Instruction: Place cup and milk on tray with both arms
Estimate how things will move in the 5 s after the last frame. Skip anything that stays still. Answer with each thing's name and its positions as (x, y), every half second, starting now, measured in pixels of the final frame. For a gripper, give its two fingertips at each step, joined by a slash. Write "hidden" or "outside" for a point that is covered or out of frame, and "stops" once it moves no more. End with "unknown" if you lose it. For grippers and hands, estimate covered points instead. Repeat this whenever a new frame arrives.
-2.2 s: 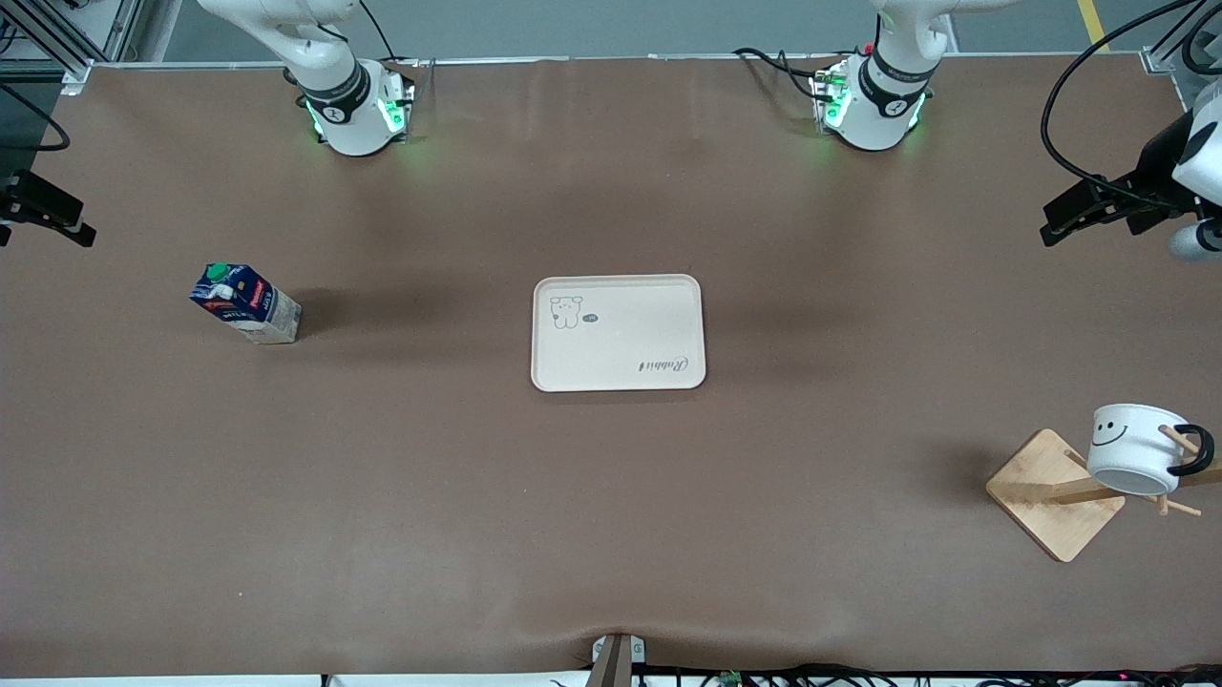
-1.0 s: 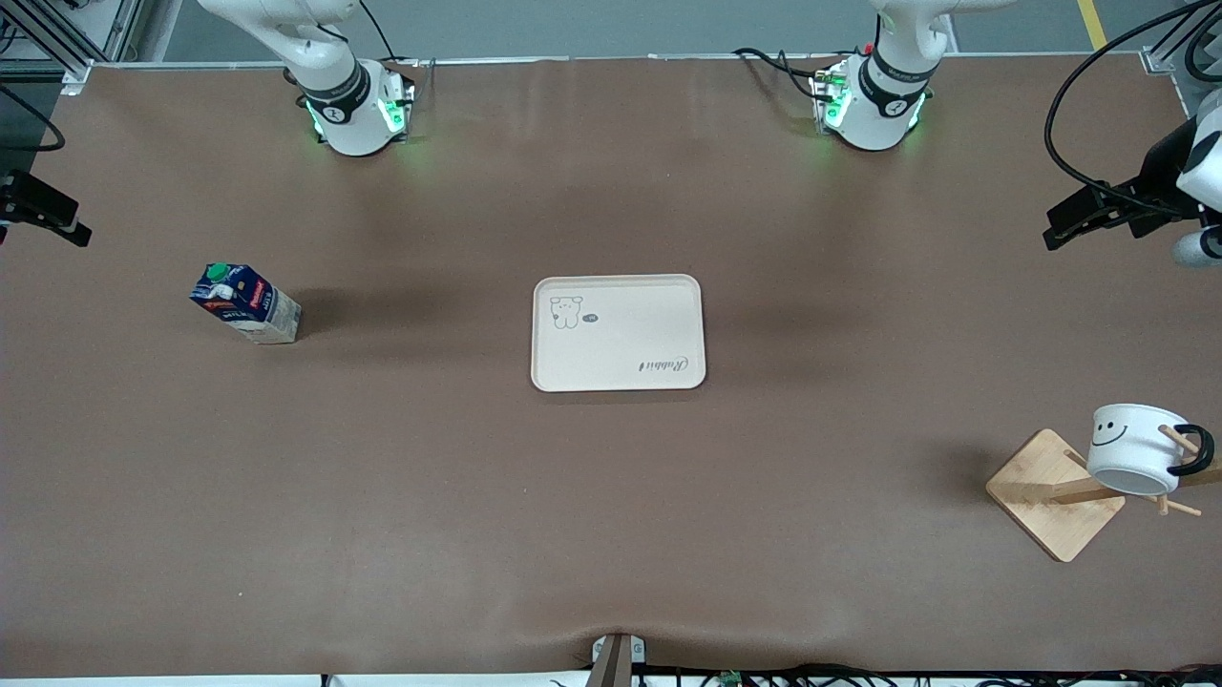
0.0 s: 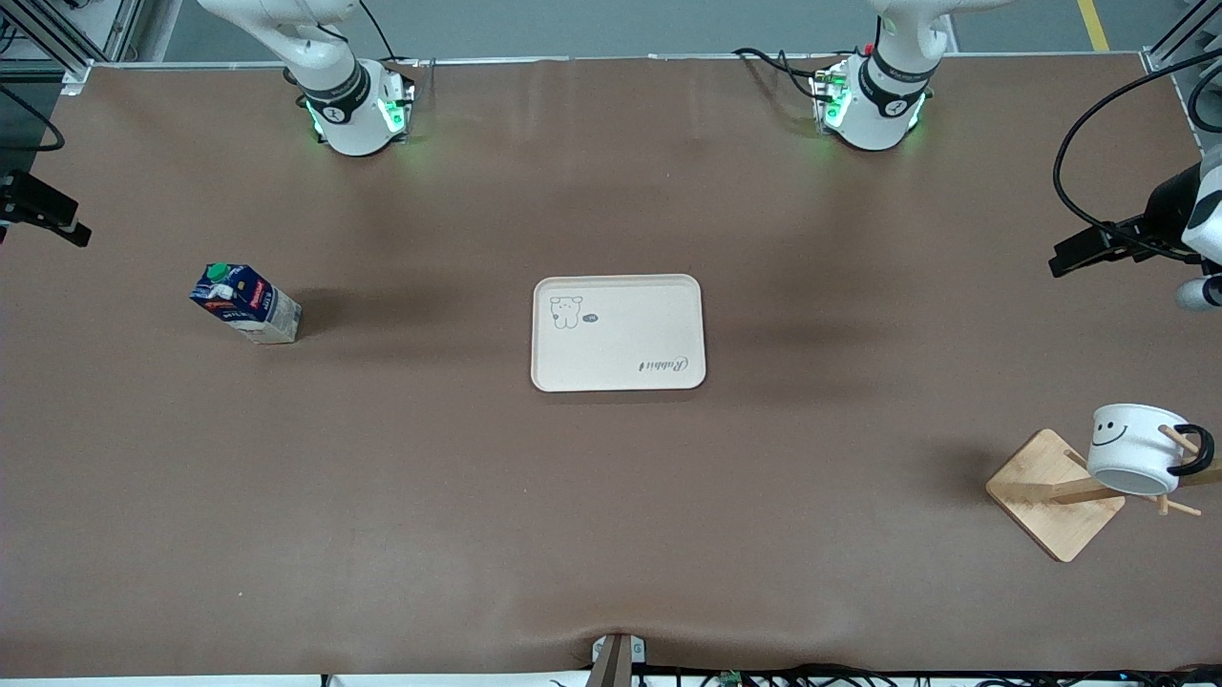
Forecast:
robot's left gripper: (1055, 270)/(1128, 256) (1060, 271)/(1133, 257) (1101, 284)/(1173, 268) (1107, 302)/(1175, 285) (1092, 329)/(1159, 316) (1116, 362)/(1179, 346) (1119, 385)/(1172, 367) (1112, 407)/(1175, 400) (1111, 412)/(1173, 404) (1100, 420)/(1155, 414) (1094, 431)/(1143, 426)

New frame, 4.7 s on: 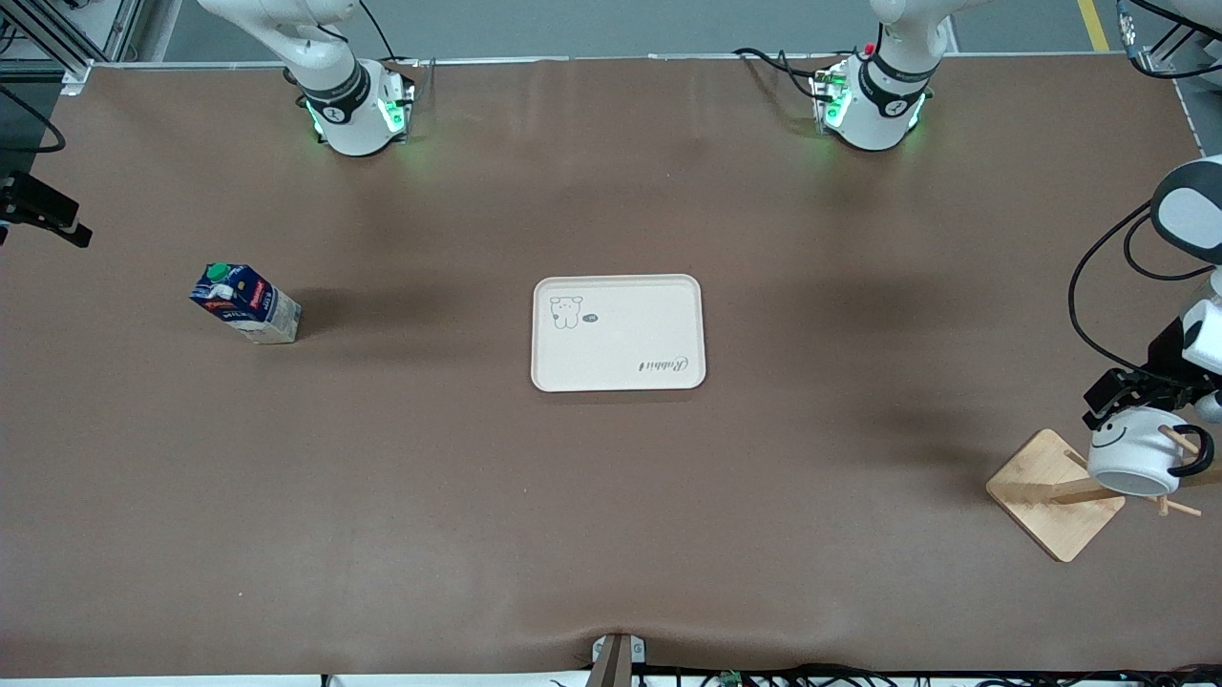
white smiley mug: (1140, 450) (1140, 458) (1140, 462) (1141, 462) (1142, 462) (1139, 461) (1133, 458) (1127, 453) (1106, 446) (1067, 438) (1029, 430)
robot's left gripper: (1092, 425)/(1146, 420) (1095, 433)/(1142, 429) (1098, 435)/(1135, 432) (1102, 434)/(1124, 433) (1095, 428)/(1100, 428) (1094, 428)/(1099, 428) (1089, 421)/(1094, 421) (1081, 415)/(1085, 415) (1067, 412)/(1071, 411) (1044, 403)/(1048, 403) (994, 393)/(998, 392)

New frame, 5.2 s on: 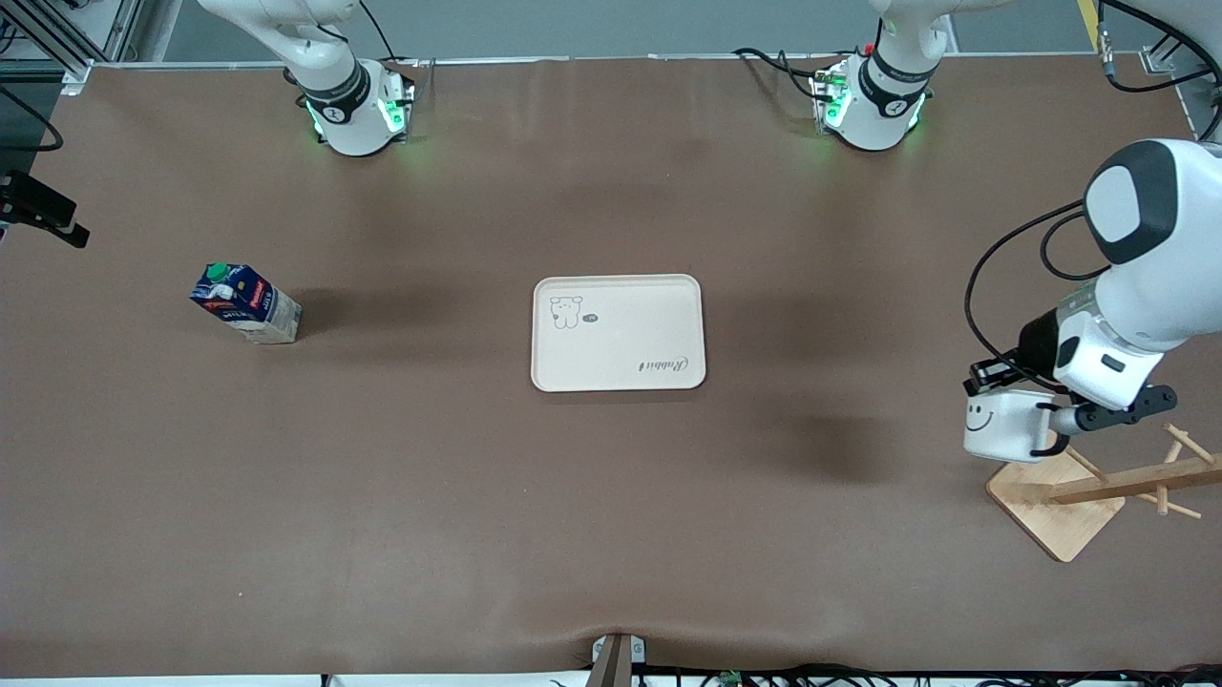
white smiley mug: (1010, 426) (931, 404) (832, 378) (778, 360) (736, 339) (696, 317) (674, 313) (673, 321) (674, 328) (667, 326) (663, 325)
robot's left gripper: (969, 389)/(973, 388) (892, 371)/(896, 369) (795, 346)/(799, 344) (747, 336)/(751, 334) (705, 324)/(708, 321) (669, 320)/(671, 316) (654, 325)/(655, 321) (659, 343)/(660, 339) (663, 352)/(663, 348) (654, 348)/(655, 343) (645, 350)/(648, 331)
robot's right gripper: (2, 239)/(82, 241) (0, 240)/(81, 241) outside/(75, 242) (11, 263)/(90, 264) (70, 304)/(137, 307) (72, 296)/(134, 303) (98, 293)/(154, 301) (130, 301)/(182, 309) (174, 282)/(223, 290) (190, 288)/(238, 294) (200, 287)/(248, 294)

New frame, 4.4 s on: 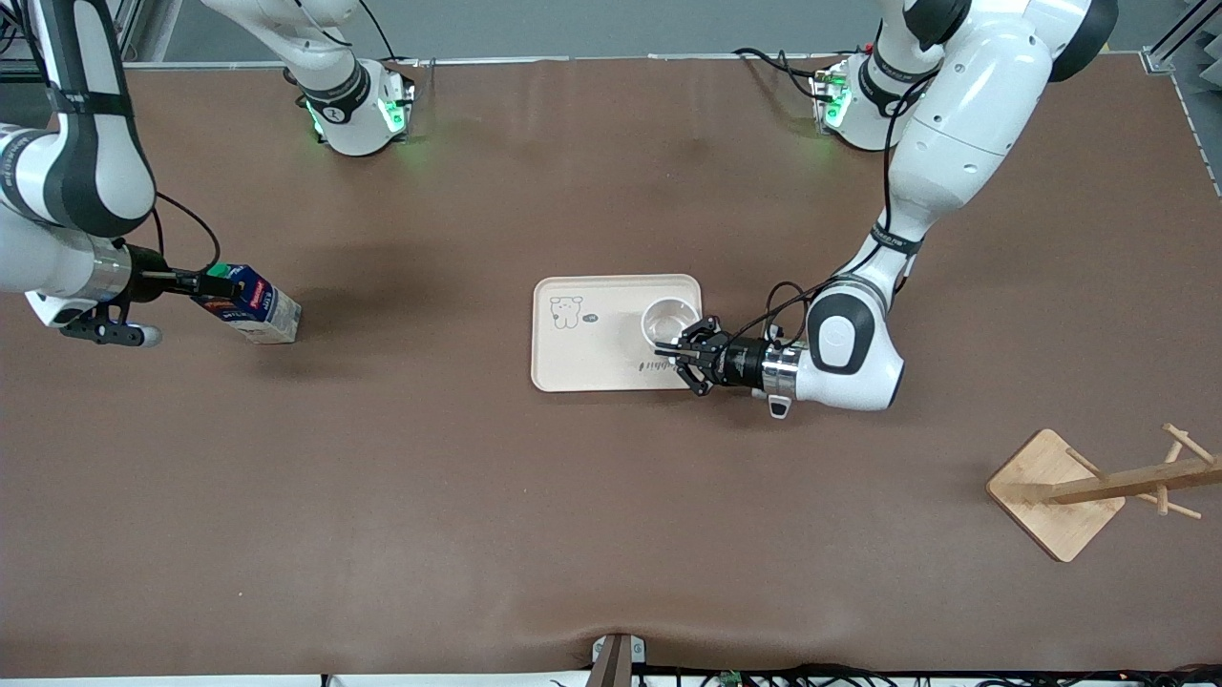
blue and white milk carton: (248, 303) (252, 304) (255, 305) (297, 302) (353, 298) (409, 294) (508, 292) (537, 299) (552, 319) (561, 319) (568, 317)
robot's left gripper: (657, 349)/(657, 344) (645, 345)/(646, 335) (648, 368)/(656, 321) (661, 384)/(669, 326) (748, 392)/(761, 327) (814, 390)/(827, 325) (899, 354)/(928, 304) (950, 326)/(1006, 292) (959, 313)/(1021, 282) (978, 315)/(1042, 286) (1017, 303)/(1088, 287)
robot's right gripper: (186, 284)/(235, 290) (199, 287)/(247, 293) (209, 287)/(243, 291) (170, 288)/(197, 291) (204, 288)/(233, 292) (358, 270)/(386, 279) (480, 270)/(507, 282) (503, 276)/(530, 287) (531, 291)/(558, 302) (542, 290)/(568, 301) (542, 288)/(580, 303)

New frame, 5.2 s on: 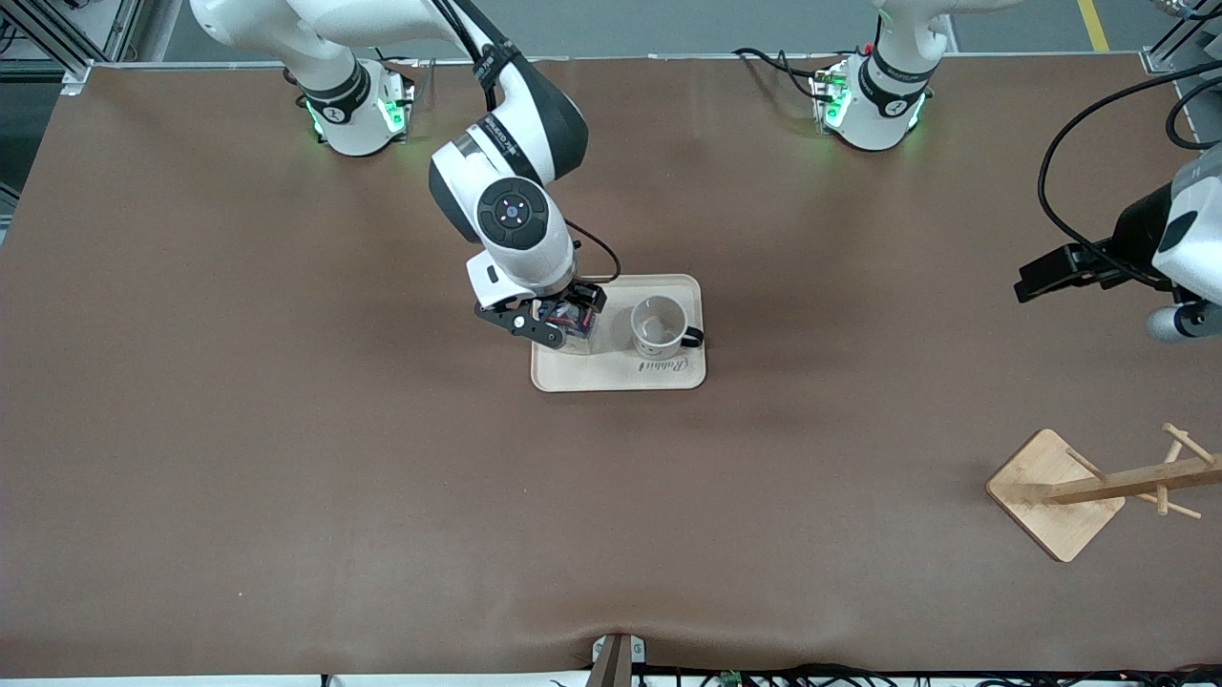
robot's left gripper: (1021, 294)/(1096, 282) (1021, 281)/(1096, 272) (1034, 252)/(1112, 243) stops
robot's right gripper: (536, 285)/(585, 304) (540, 286)/(595, 306) (485, 282)/(541, 309) (381, 272)/(446, 298) (279, 294)/(352, 310) (129, 308)/(205, 316) (59, 293)/(132, 299) (59, 287)/(134, 292) stops

